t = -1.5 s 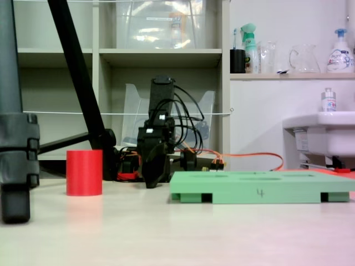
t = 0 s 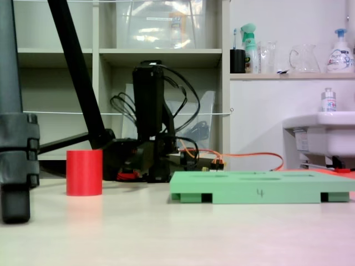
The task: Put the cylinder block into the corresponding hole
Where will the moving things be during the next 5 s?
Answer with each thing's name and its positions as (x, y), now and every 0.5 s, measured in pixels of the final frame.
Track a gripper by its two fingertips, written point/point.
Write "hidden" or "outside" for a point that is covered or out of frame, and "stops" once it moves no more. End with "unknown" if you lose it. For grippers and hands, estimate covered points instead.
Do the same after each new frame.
red cylinder block: (84, 173) (85, 173) (86, 172) (117, 158) (191, 123) (234, 126) (257, 152) (263, 161) (261, 172) stops
black robot gripper: (125, 166)/(100, 157) (105, 173)/(78, 167) (97, 179)/(68, 172) (131, 166)/(96, 161) (212, 131)/(173, 130) (258, 133)/(217, 134) (281, 158)/(239, 159) (283, 162)/(241, 163) (266, 151)/(222, 154) (194, 135)/(175, 136) (159, 141)/(154, 141)

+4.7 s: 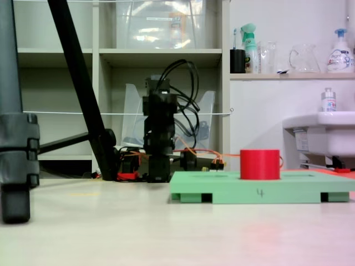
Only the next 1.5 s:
black robot gripper: (159, 129)/(154, 129) (159, 149)/(154, 149) (160, 170)/(155, 170) (160, 187)/(156, 187)

